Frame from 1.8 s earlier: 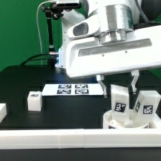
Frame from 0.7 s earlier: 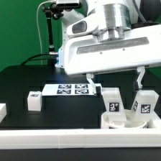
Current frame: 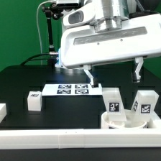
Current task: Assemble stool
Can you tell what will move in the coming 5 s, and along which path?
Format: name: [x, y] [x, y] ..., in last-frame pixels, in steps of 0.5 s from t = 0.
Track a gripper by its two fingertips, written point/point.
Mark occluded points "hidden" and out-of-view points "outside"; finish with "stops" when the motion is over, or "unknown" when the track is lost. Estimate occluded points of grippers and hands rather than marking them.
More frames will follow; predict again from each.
white stool leg: [114, 106] [114, 106] [114, 106] [114, 106] [114, 106] [114, 106] [114, 106] [114, 106] [115, 106] [116, 106] [118, 106]
gripper: [99, 86]/[132, 82] [97, 89]/[129, 85] [97, 88]/[129, 83] [99, 91]/[128, 84] [99, 92]/[122, 84] [113, 97]/[119, 89] [115, 99]/[115, 92] [114, 98]/[116, 93] [110, 98]/[119, 94] [109, 98]/[122, 94] [110, 97]/[126, 95]

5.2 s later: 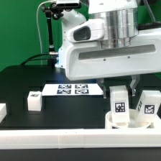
white stool leg: [120, 106] [122, 106] [125, 107] [126, 107] [126, 107] [127, 108] stops
gripper: [110, 97]/[127, 96] [115, 96]/[131, 97] [118, 96]/[130, 98] [123, 95]/[129, 99] [124, 94]/[128, 99] [120, 84]/[135, 90] [115, 84]/[142, 87] [114, 87]/[147, 85] [115, 89]/[146, 84] [118, 91]/[141, 84] [123, 99]/[132, 89]

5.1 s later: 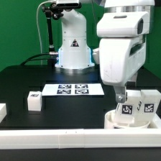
white stool leg: [127, 108] [127, 108] [126, 108] [125, 109] [125, 109] [126, 110] [128, 110] [134, 110] [135, 110] stops
white stool leg: [147, 107] [147, 107] [147, 107] [147, 107] [147, 106] [146, 105] [143, 103] [138, 102] [135, 101] stops
gripper: [123, 100]/[130, 91] [123, 102]/[127, 94] [121, 100]/[126, 95] [116, 100]/[128, 96] [115, 100]/[129, 97] [116, 99]/[133, 98] [123, 98]/[139, 99] [131, 98]/[143, 101] [137, 97]/[143, 102] [132, 93]/[146, 98] [126, 91]/[152, 93]

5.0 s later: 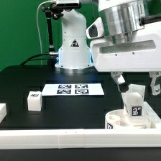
white stool leg: [134, 101] [134, 101] [134, 101] [134, 101] [134, 101] [134, 101] [134, 101] [136, 102] [138, 102] [138, 102] [136, 101]
gripper: [126, 91]/[152, 93] [120, 89]/[154, 87] [120, 91]/[152, 86] [126, 92]/[147, 85] [133, 96]/[140, 88] [140, 103]/[133, 94] [137, 105]/[131, 99] [134, 105]/[134, 99] [130, 106]/[136, 100] [129, 104]/[140, 100] [128, 103]/[144, 102]

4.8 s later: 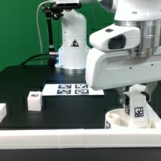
white stool leg: [136, 111] [139, 111] [140, 111] [142, 111] [144, 111] [147, 110] [147, 111] [144, 109] stops
white stool leg: [137, 101] [135, 100] [134, 100] [133, 100] [131, 101] [127, 101] [128, 99] [123, 100] stops
gripper: [128, 104]/[143, 101] [131, 102]/[148, 102] [133, 101]/[149, 103] [137, 101]/[150, 105] [141, 100]/[151, 105] [148, 100]/[152, 105] [154, 101]/[152, 105] [154, 99]/[151, 104] [132, 77]/[136, 81] [127, 77]/[133, 81] [82, 82]/[98, 84]

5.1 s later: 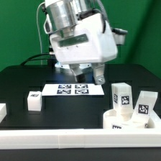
gripper: [84, 82]/[100, 84] [76, 85]/[99, 85] [64, 88]/[91, 88] [31, 90]/[59, 91] [22, 91]/[49, 90] [22, 94]/[47, 94] [20, 97]/[44, 97] [16, 98]/[40, 99] [21, 97]/[44, 98] [24, 103]/[44, 104] [28, 103]/[40, 104]

